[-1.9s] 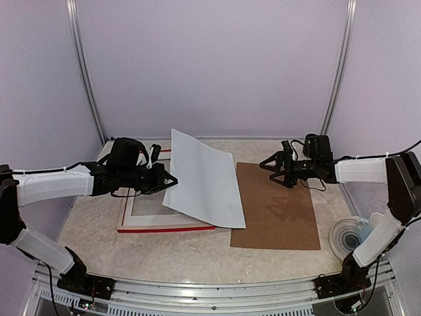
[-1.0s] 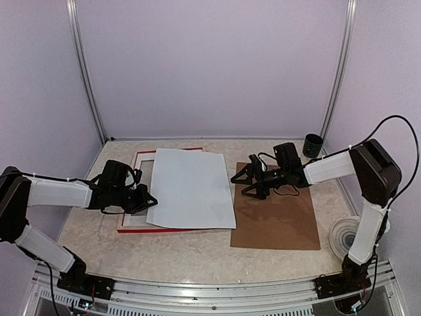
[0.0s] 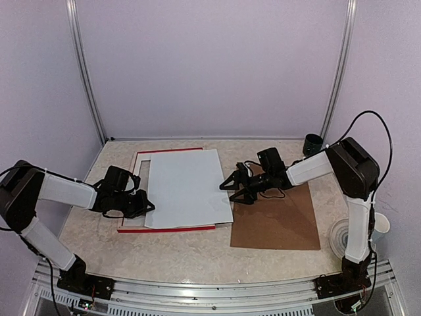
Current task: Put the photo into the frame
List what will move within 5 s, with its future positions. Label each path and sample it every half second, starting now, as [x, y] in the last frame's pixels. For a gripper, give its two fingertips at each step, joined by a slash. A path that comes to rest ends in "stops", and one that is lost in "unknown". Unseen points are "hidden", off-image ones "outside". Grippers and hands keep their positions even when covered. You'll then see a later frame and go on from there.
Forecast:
white photo sheet: [186, 188] [186, 188] [184, 188] [184, 188] [184, 187] [183, 186] [180, 183] [176, 182] [175, 179] stops
robot's left gripper: [153, 207]/[153, 207] [152, 207]/[153, 207] [150, 207]/[153, 206] [143, 206]/[155, 199] [127, 195]/[142, 183] [120, 192]/[134, 178] [123, 196]/[136, 183] [127, 196]/[137, 185] stops
robot's right gripper: [220, 188]/[230, 199] [217, 186]/[225, 196] [218, 188]/[220, 193] [217, 189]/[218, 191] [218, 190]/[218, 190] [216, 190]/[216, 190] [212, 180]/[212, 181] [208, 178]/[208, 179] [206, 175]/[206, 176] [203, 171]/[203, 177] [199, 171]/[200, 175]

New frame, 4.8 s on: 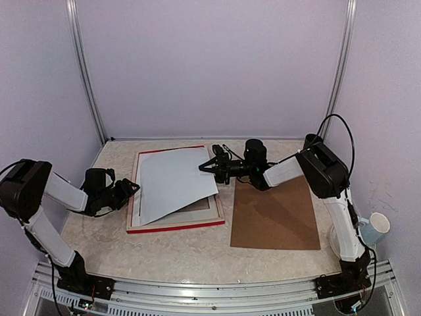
white photo sheet: [174, 179] [174, 178] [172, 174] [170, 169] [167, 166] [166, 162] [165, 160] [163, 162] [161, 161] [160, 157] [156, 158]
robot's left gripper: [130, 196]/[139, 187] [131, 197]/[139, 187] [131, 197]/[139, 187] [131, 196]/[140, 187] [131, 196]/[141, 184] [130, 197]/[141, 183] [124, 199]/[135, 184] stops
robot's right gripper: [200, 169]/[200, 175] [199, 172]/[200, 175] [197, 165]/[197, 168] [192, 164]/[192, 167] [189, 159]/[189, 161] [184, 153]/[184, 156] [179, 150]/[179, 153] [179, 155]/[178, 158] [178, 155]/[178, 158] [176, 147]/[176, 150] [170, 149]/[170, 152]

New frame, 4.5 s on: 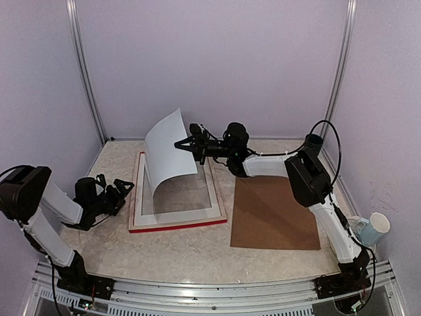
white photo sheet: [160, 157] [156, 158] [153, 156] [152, 155] [155, 154] [160, 154] [165, 157] [170, 165] [171, 165] [173, 165] [174, 167]
robot's right gripper: [175, 146]/[175, 149] [170, 149]/[169, 152] [169, 145]/[168, 148] [169, 140]/[169, 143] [174, 141]/[174, 144] [180, 137]/[180, 139] [190, 140]/[191, 143] [192, 144]/[194, 148] [192, 146]/[195, 149] [195, 156]/[198, 159] [195, 158]/[198, 160]

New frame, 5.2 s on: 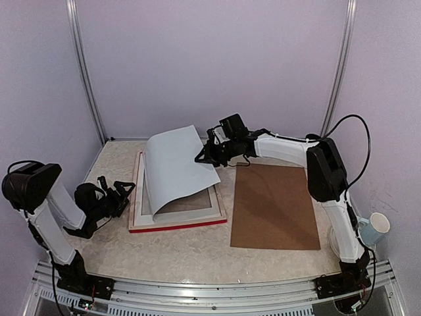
white photo sheet: [175, 168] [176, 171] [177, 174] [178, 178] [177, 182] [176, 183] [176, 183] [176, 181] stops
robot's right gripper: [197, 160]/[200, 162] [201, 161]/[204, 163] [203, 159]/[206, 160] [201, 163]/[204, 165] [198, 168]/[202, 169] [197, 176]/[203, 180] [196, 172]/[201, 176] [195, 169]/[200, 172] [192, 171]/[195, 174] [191, 169]/[193, 172] [191, 165]/[195, 169]

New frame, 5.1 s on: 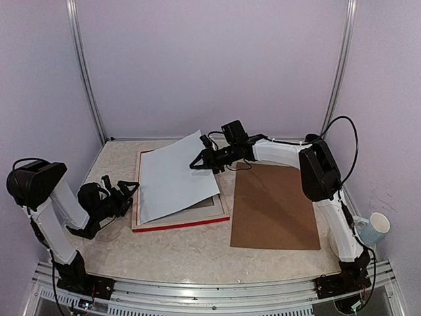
white photo sheet: [176, 179] [175, 181] [176, 183] [177, 184] [177, 185] [177, 185] [177, 185] [174, 185] [167, 186] stops
red-edged wooden picture frame: [177, 186] [177, 186] [178, 186] [178, 186] [178, 186] [178, 186] [178, 186] [174, 186] [167, 188] stops
robot's left gripper: [132, 199]/[138, 184] [132, 199]/[138, 184] [133, 199]/[139, 184] [133, 199]/[139, 184] [132, 200]/[138, 185] [129, 203]/[137, 187] [125, 199]/[137, 185] [124, 192]/[138, 179] [128, 192]/[144, 180] [140, 182]/[159, 174] [178, 178]/[199, 176]
robot's right gripper: [191, 168]/[196, 171] [191, 172]/[197, 175] [195, 175]/[205, 178] [198, 177]/[209, 178] [201, 179]/[215, 178] [205, 177]/[225, 174] [211, 185]/[230, 183] [201, 189]/[219, 187] [192, 196]/[208, 194] [212, 187]/[232, 183] [260, 180]/[280, 182]

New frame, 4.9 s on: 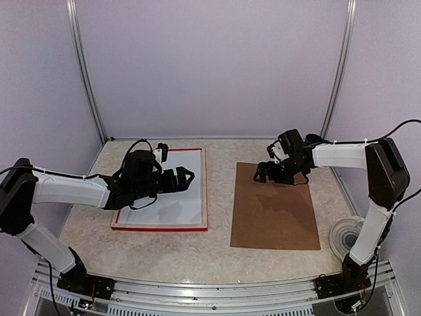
brown backing board: [273, 205] [273, 205] [273, 205] [273, 205] [273, 205] [273, 205] [272, 205] [265, 202] [260, 200] [254, 198] [252, 197]
robot's left gripper: [172, 178]/[194, 175] [212, 183]/[233, 185] [228, 196]/[249, 200] [231, 203]/[252, 207] [236, 206]/[256, 210] [236, 207]/[256, 210] [236, 207]/[256, 209] [235, 204]/[255, 207] [232, 203]/[252, 205] [228, 201]/[248, 202] [228, 199]/[248, 200]
robot's right gripper: [256, 179]/[276, 181] [286, 185]/[307, 190] [296, 189]/[316, 197] [295, 190]/[315, 198] [294, 191]/[314, 200] [294, 191]/[313, 200] [295, 189]/[311, 199] [292, 180]/[305, 191] [292, 171]/[300, 186] [291, 168]/[294, 184] [292, 164]/[292, 180]

